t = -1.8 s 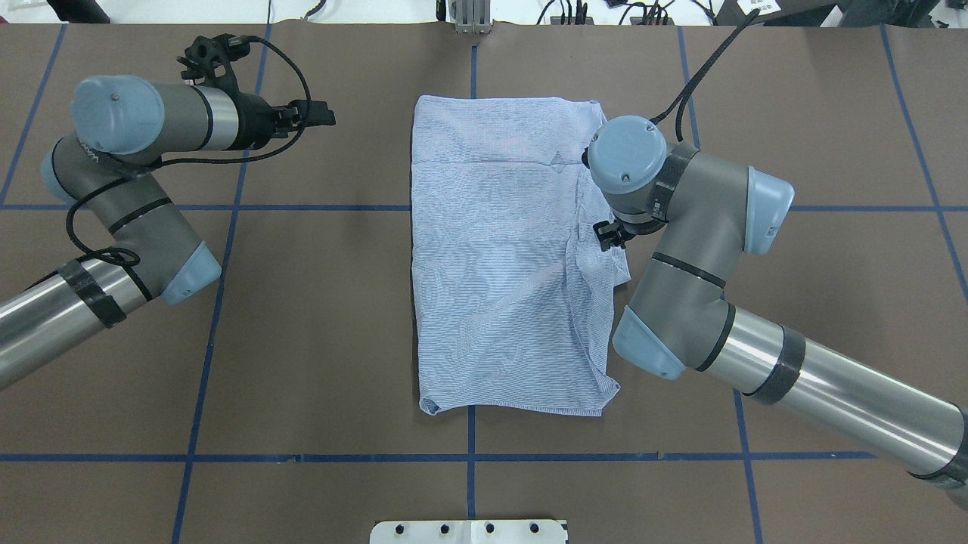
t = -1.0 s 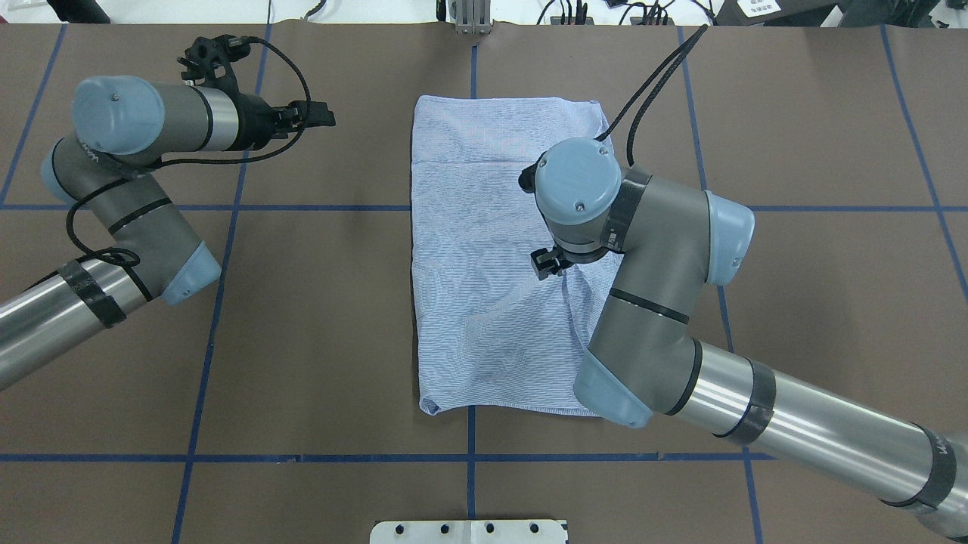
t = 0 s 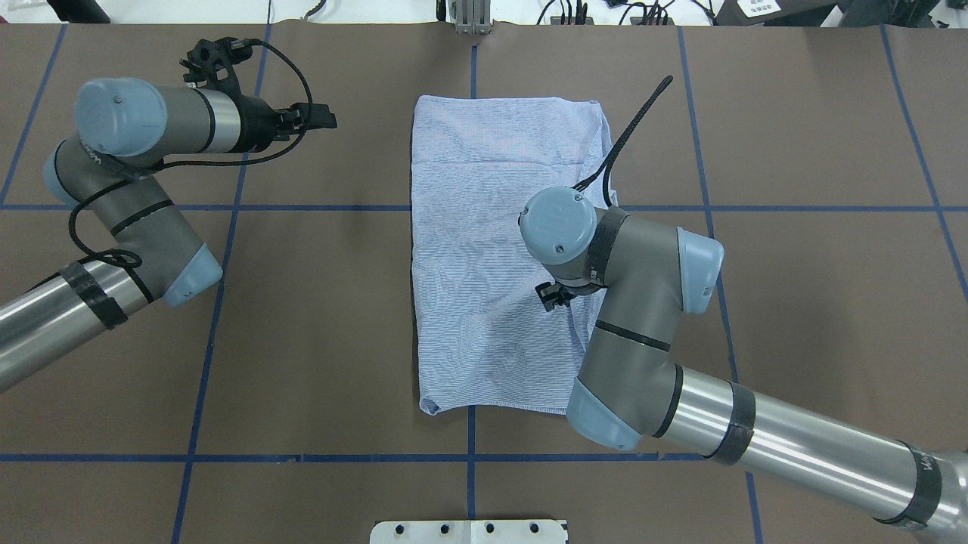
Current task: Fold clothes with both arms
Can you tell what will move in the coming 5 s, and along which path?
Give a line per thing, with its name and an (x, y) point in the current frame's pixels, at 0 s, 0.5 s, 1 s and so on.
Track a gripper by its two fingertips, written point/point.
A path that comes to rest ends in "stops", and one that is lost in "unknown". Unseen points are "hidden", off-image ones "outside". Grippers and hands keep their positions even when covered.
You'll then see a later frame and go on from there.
robot's left gripper: (290, 133)/(334, 121) (291, 133)/(335, 121) (294, 131)/(337, 120) (298, 128)/(342, 116) (313, 145)/(356, 132) (323, 218)/(365, 195) (367, 332)/(412, 301) (409, 384)/(452, 356) (416, 379)/(454, 356) (426, 375)/(445, 364) (423, 381)/(448, 366)
robot's right gripper: (569, 300)/(618, 273) (590, 293)/(638, 267) (622, 280)/(672, 254) (636, 268)/(686, 241) (616, 271)/(671, 247) (597, 283)/(658, 267) (581, 293)/(640, 290) (575, 302)/(633, 305) stops

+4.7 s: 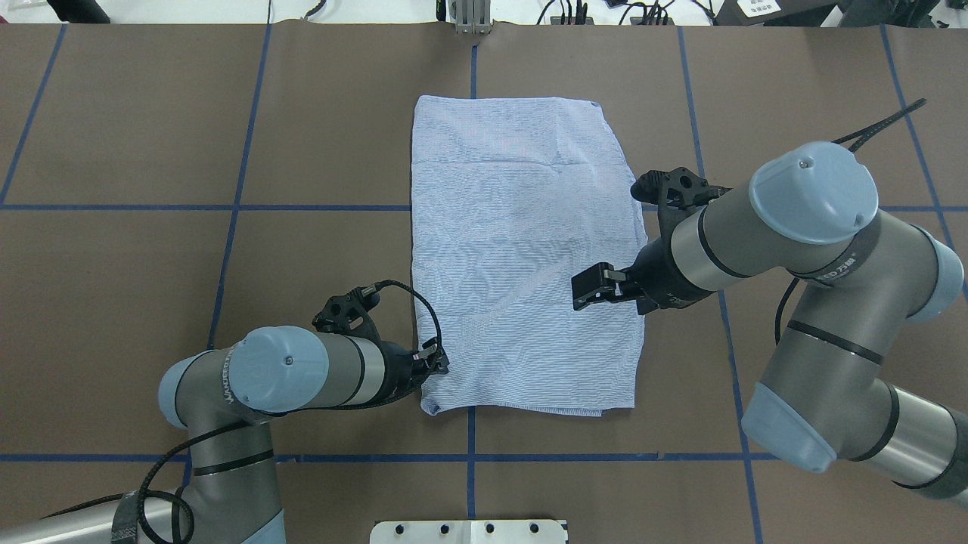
robot's right gripper: (577, 303)/(635, 307) (577, 306)/(636, 310) (559, 330)/(618, 340) (559, 364)/(616, 381) (562, 382)/(618, 402) (566, 386)/(621, 407) (567, 382)/(620, 411) (573, 381)/(624, 413) (575, 382)/(625, 414) (569, 387)/(620, 419) (563, 392)/(614, 424)

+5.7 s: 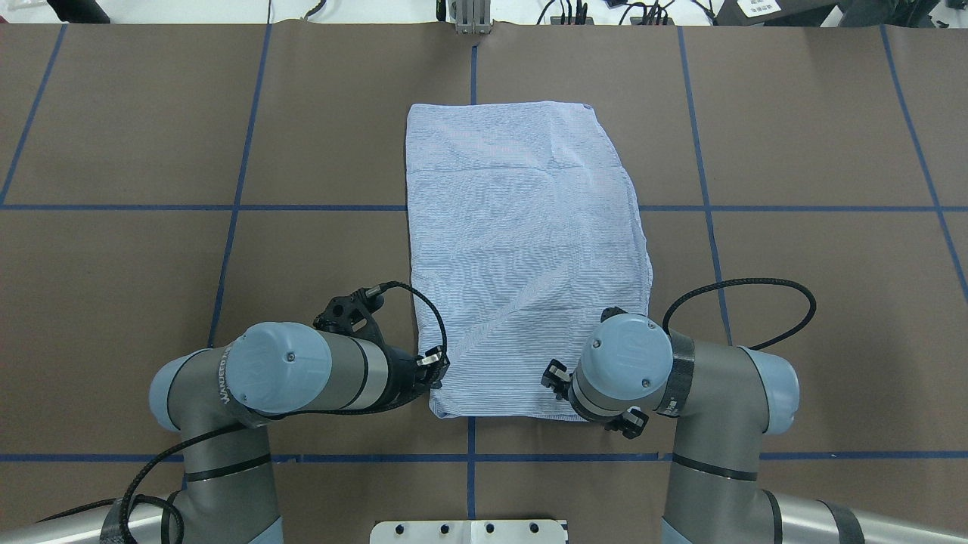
light blue striped shirt: (523, 263) (523, 263) (523, 261) (523, 261) (523, 264) (520, 279) (515, 319) (512, 333) (515, 296) (517, 275) (516, 269)
robot's left gripper: (437, 380)/(437, 380) (437, 381)/(438, 381) (437, 381)/(437, 381) (436, 381)/(437, 381) (439, 382)/(439, 382) (445, 394)/(446, 393) (432, 432)/(432, 432) (410, 444)/(410, 444) (411, 345)/(412, 345) (406, 270)/(406, 270) (414, 234)/(414, 234)
robot's right gripper: (563, 395)/(607, 422) (564, 393)/(607, 420) (571, 391)/(602, 411) (579, 393)/(592, 402) (580, 390)/(583, 392) (572, 396)/(575, 398) (567, 454)/(570, 456) (576, 449)/(579, 451) (571, 369)/(574, 371) (578, 281)/(580, 284) (558, 226)/(561, 228)

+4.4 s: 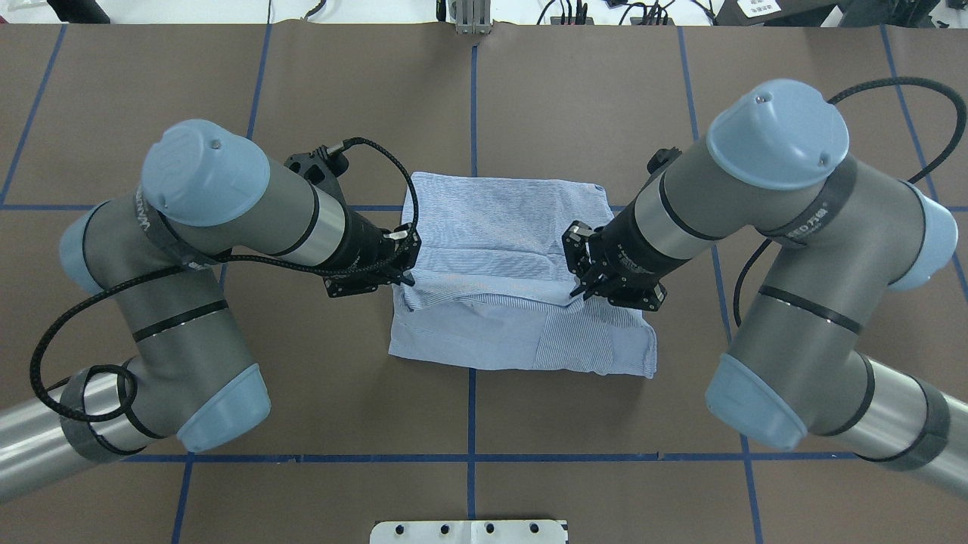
light blue striped shirt: (517, 277) (516, 270) (516, 264) (514, 261) (510, 253) stops
robot's left gripper: (409, 281)/(410, 280) (412, 237)/(412, 237) (414, 226)/(414, 226) (416, 221)/(417, 220) (411, 207)/(412, 207) (401, 196)/(416, 186) (367, 183)/(412, 151) (319, 174)/(366, 147) (250, 158)/(300, 139) (226, 153)/(277, 135) (222, 152)/(273, 134)
robot's right gripper: (575, 296)/(578, 298) (561, 232)/(563, 234) (554, 213)/(557, 214) (549, 208)/(551, 210) (545, 205)/(547, 207) (539, 183)/(558, 198) (513, 164)/(560, 199) (458, 222)/(512, 243) (445, 231)/(499, 236) (444, 212)/(495, 210) (461, 182)/(511, 176)

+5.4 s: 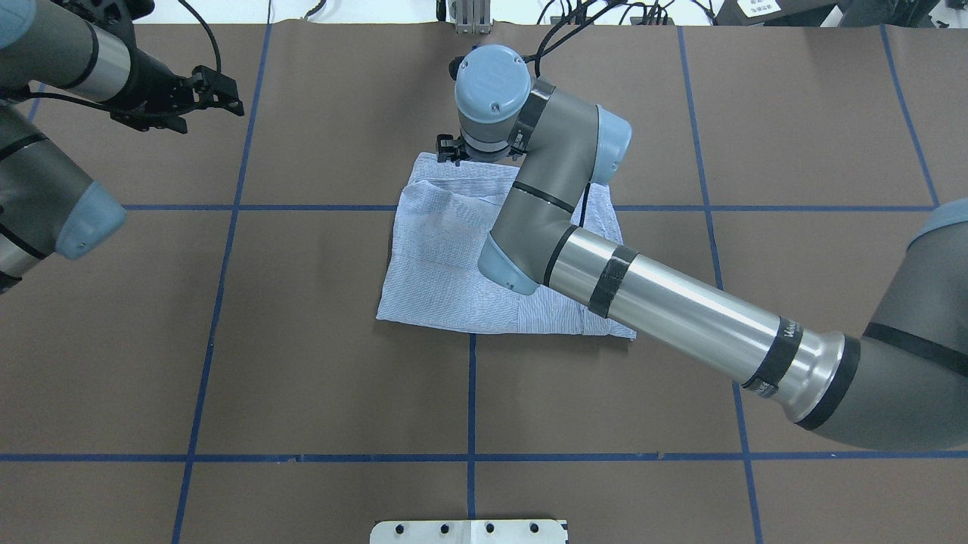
robot's left gripper: (185, 125)/(237, 110) (34, 87)/(90, 90) outside outside outside outside outside outside outside outside outside
robot's right gripper: (461, 159)/(514, 155) (546, 126)/(606, 123) (744, 144)/(805, 135) (906, 176)/(964, 164) outside outside outside outside outside outside outside

